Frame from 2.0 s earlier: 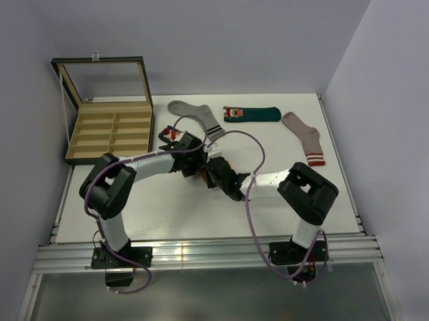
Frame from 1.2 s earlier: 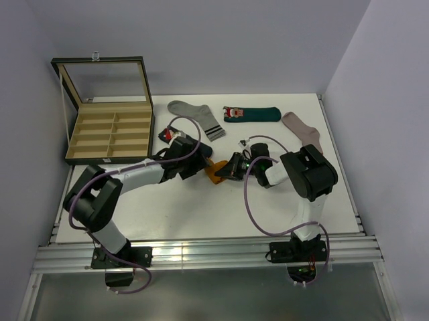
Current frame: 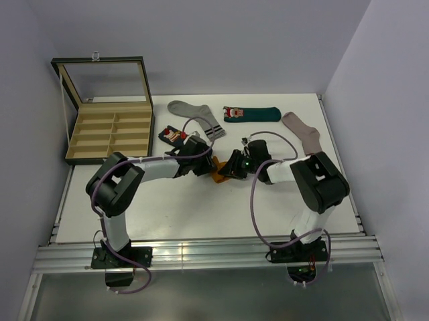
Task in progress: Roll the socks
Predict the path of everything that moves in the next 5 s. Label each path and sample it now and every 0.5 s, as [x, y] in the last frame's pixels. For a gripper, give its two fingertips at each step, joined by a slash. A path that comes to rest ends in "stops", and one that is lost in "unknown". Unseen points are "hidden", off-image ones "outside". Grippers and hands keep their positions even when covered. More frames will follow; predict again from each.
robot's left gripper: [210, 171]/[216, 168] [212, 170]/[216, 168] [212, 170]/[216, 168] [212, 170]/[216, 168] [205, 171]/[217, 166] [200, 174]/[214, 166] [206, 175]/[219, 168] [212, 171]/[222, 166] [217, 169]/[223, 167] stops
robot's right gripper: [219, 173]/[223, 174] [218, 174]/[226, 173] [211, 177]/[221, 173] [213, 175]/[220, 172] [217, 174]/[217, 174] [222, 174]/[222, 174] [224, 174]/[224, 174] [223, 174]/[223, 174] [225, 175]/[231, 176] [222, 174]/[231, 172] [217, 180]/[225, 176]

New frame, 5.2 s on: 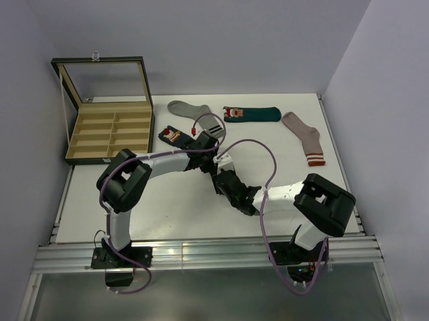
robot's left gripper: [216, 169]/[221, 167] [216, 169]/[221, 168] [216, 169]/[221, 167] [209, 167]/[220, 163] [192, 168]/[208, 158] [194, 177]/[209, 168] [197, 177]/[211, 167] [198, 175]/[209, 165] [201, 175]/[212, 165] [201, 175]/[212, 166] [199, 178]/[210, 167]
robot's right gripper: [216, 179]/[225, 175] [213, 176]/[223, 172] [217, 175]/[226, 172] [219, 171]/[219, 171] [211, 169]/[212, 169] [210, 173]/[211, 174] [209, 176]/[210, 176] stops

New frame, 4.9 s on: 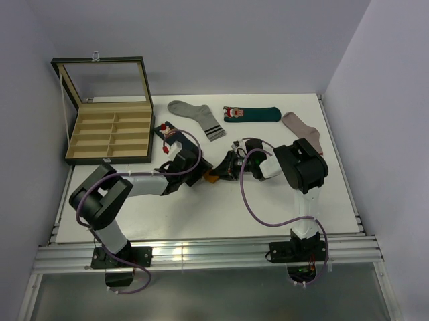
orange sock: [210, 173] [210, 173] [212, 171] [219, 168] [224, 168] [223, 169] [212, 165] [179, 145] [136, 132] [105, 124] [98, 127]
robot's left gripper: [200, 176]/[211, 166] [200, 176]/[209, 167] [206, 172]/[211, 167] [215, 168]/[220, 164] [217, 167]/[226, 164] [220, 168]/[226, 167] [215, 170]/[222, 169] [168, 135]/[174, 131] [110, 121]/[112, 115] [101, 126]/[102, 120] [93, 130]/[94, 124]
robot's right gripper: [211, 176]/[212, 177] [211, 176]/[212, 177] [212, 175]/[214, 176] [221, 169]/[226, 172] [243, 174]/[249, 176] [245, 171]/[251, 173] [251, 168]/[256, 169] [259, 154]/[273, 157] [258, 153]/[275, 156] [254, 153]/[271, 155] [253, 151]/[270, 153]

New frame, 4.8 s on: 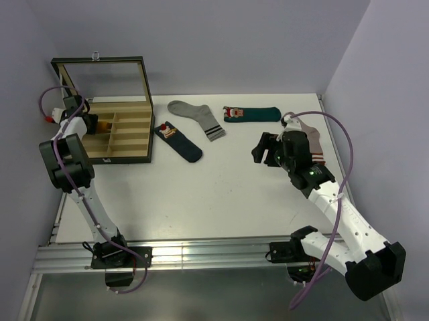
navy Christmas sock: [178, 142] [178, 142] [178, 142] [178, 142] [178, 142] [178, 142] [178, 142] [178, 142] [178, 142] [178, 142] [216, 156]
robot's left gripper: [94, 129]/[96, 123] [93, 131]/[95, 125] [93, 135]/[96, 122] [92, 133]/[96, 119] [89, 126]/[93, 112] [91, 131]/[93, 124] [91, 134]/[93, 126] [83, 128]/[89, 109] [94, 158]/[107, 139] [103, 163]/[119, 147] [105, 164]/[120, 149]
robot's right gripper: [253, 151]/[270, 153] [253, 151]/[270, 153] [253, 150]/[269, 152] [253, 149]/[269, 151] [253, 149]/[269, 150] [254, 149]/[269, 150] [254, 149]/[269, 150] [252, 147]/[265, 149] [212, 144]/[223, 143] [185, 153]/[194, 151] [221, 166]/[230, 166]

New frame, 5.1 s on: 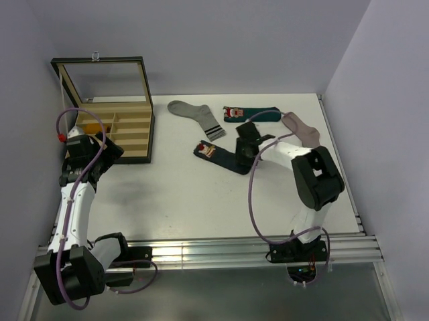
navy Christmas sock: [222, 158] [231, 159] [228, 163] [223, 175] [223, 175] [229, 168] [234, 164] [234, 163] [234, 163] [233, 164] [230, 165]
robot's left gripper: [106, 165]/[121, 149] [106, 165]/[121, 150] [106, 165]/[121, 150] [115, 162]/[130, 148] [144, 161]/[161, 152] [148, 161]/[167, 153] [146, 162]/[164, 153] [144, 162]/[163, 152] [144, 162]/[162, 152] [146, 162]/[164, 152] [158, 167]/[175, 157]
robot's right gripper: [237, 163]/[246, 164] [208, 138]/[217, 139] [194, 158]/[202, 157] [198, 178]/[207, 174] [228, 154]/[236, 154] [238, 149]/[246, 150] [214, 160]/[223, 157] [210, 179]/[218, 173] [211, 184]/[218, 179] [215, 181]/[217, 180] [209, 182]/[209, 182]

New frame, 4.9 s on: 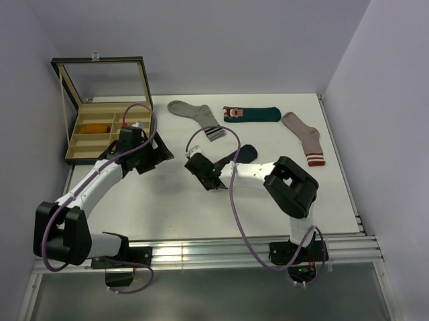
navy Christmas sock: [231, 165] [222, 167] stops
robot's left gripper: [155, 166]/[173, 156] [172, 176]/[189, 167] [179, 181]/[194, 172] [188, 181]/[195, 176] [192, 177]/[198, 174] [196, 176]/[198, 175] [197, 177]/[200, 176] [199, 174]/[201, 173] [200, 174]/[202, 172] stops
robot's right gripper: [211, 181]/[211, 181] [202, 181]/[202, 181] [205, 181]/[205, 181] stops

